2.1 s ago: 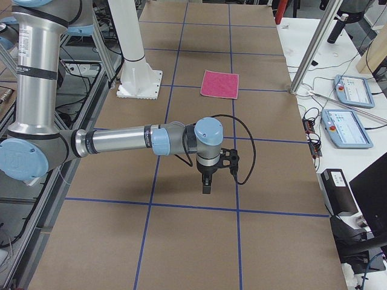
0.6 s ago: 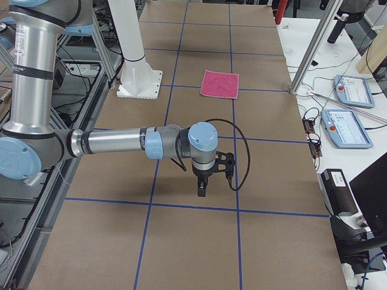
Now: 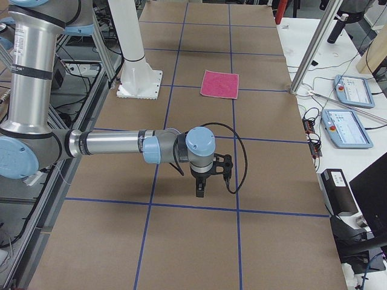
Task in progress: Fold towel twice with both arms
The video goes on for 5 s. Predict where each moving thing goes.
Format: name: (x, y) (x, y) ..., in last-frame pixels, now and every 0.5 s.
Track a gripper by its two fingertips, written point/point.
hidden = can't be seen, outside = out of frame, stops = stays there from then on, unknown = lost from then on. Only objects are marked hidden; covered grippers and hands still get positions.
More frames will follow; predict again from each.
robot's left gripper: outside outside outside (213, 8)/(216, 10) (215, 25)/(220, 28) (213, 38)/(218, 40) (212, 44)/(218, 46) stops
robot's right gripper: (203, 170)/(201, 191) (205, 145)/(203, 164) (212, 113)/(207, 130) (209, 92)/(204, 106) (201, 82)/(194, 94) (201, 81)/(194, 92) (205, 82)/(198, 92) (206, 85)/(199, 93) (206, 87)/(199, 94) stops

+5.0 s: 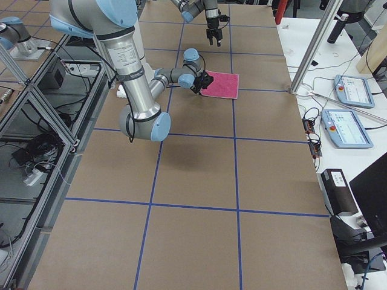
robot's left gripper: (211, 45)/(218, 46) (211, 45)/(218, 46) (211, 45)/(218, 46) (210, 47)/(217, 49) (203, 57)/(209, 59) (197, 66)/(202, 69) (198, 70)/(202, 72) (199, 72)/(202, 73) stops

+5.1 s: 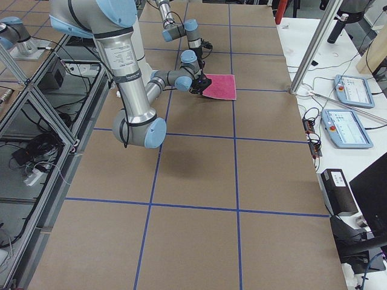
robot's left gripper: (201, 73)/(201, 73) (200, 72)/(200, 72) (198, 70)/(198, 70) (200, 70)/(200, 70) (207, 71)/(207, 71) (213, 72)/(213, 72) (219, 73)/(219, 73) (222, 73)/(222, 73) (223, 73)/(223, 73) (224, 73)/(224, 73) (223, 71)/(229, 72)
robot's right gripper: (201, 93)/(201, 93) (200, 93)/(200, 93) (197, 93)/(197, 93) (201, 90)/(201, 90) (211, 91)/(211, 91) (217, 94)/(217, 94) (222, 95)/(222, 95) (224, 96)/(224, 96) (225, 96)/(225, 96) (227, 95)/(224, 97) (232, 90)/(221, 97)

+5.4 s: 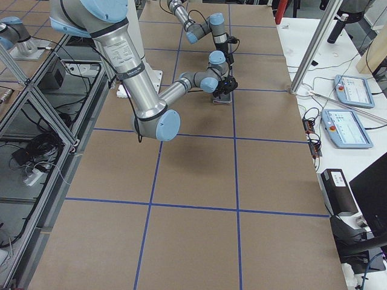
pink and grey towel: (222, 89) (222, 89) (222, 89) (222, 89) (222, 89) (221, 89) (216, 89) (207, 88) (200, 88) (197, 87) (195, 86)
robot's right gripper: (231, 90)/(220, 97) (222, 95)/(211, 102) (217, 98)/(208, 103) (217, 99)/(208, 103) (215, 99)/(211, 101) (213, 99)/(212, 99) (206, 96)/(206, 96) (192, 90)/(192, 90) (184, 81)/(184, 81) (183, 77)/(181, 78) (195, 74)/(185, 79)

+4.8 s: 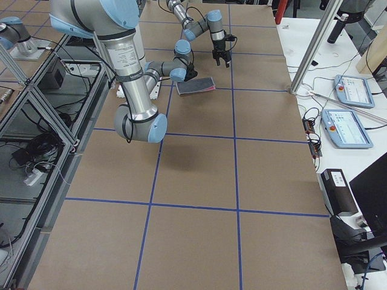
robot's left gripper: (218, 65)/(226, 67) (211, 70)/(218, 73) (210, 72)/(214, 75) (209, 73)/(212, 76) (210, 74)/(211, 76) (210, 75)/(211, 77) (210, 76)/(211, 78) (210, 78)/(210, 78) (211, 78)/(211, 78) (216, 80)/(216, 80) (220, 81)/(220, 81)
robot's right gripper: (190, 75)/(182, 79) (202, 74)/(190, 80) (208, 74)/(196, 81) (209, 75)/(197, 82) (209, 76)/(197, 82) (209, 75)/(197, 82) (210, 76)/(197, 83) (210, 77)/(197, 84) (210, 78)/(197, 85) stops

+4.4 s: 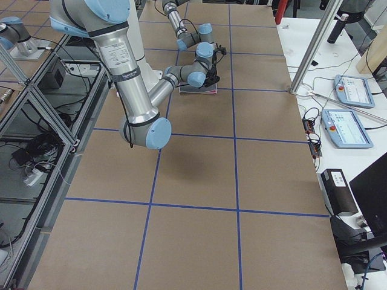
robot's left gripper: (215, 79)/(215, 79) (220, 81)/(220, 81) (219, 77)/(221, 79) (211, 67)/(214, 69) (199, 71)/(203, 72) (191, 76)/(194, 77) (188, 77)/(191, 78) (186, 78)/(188, 79) stops
robot's right gripper: (210, 79)/(198, 85) (211, 80)/(199, 86) (212, 80)/(200, 86) (218, 79)/(205, 85) (222, 79)/(209, 86) (223, 84)/(210, 91) (224, 86)/(212, 95) stops

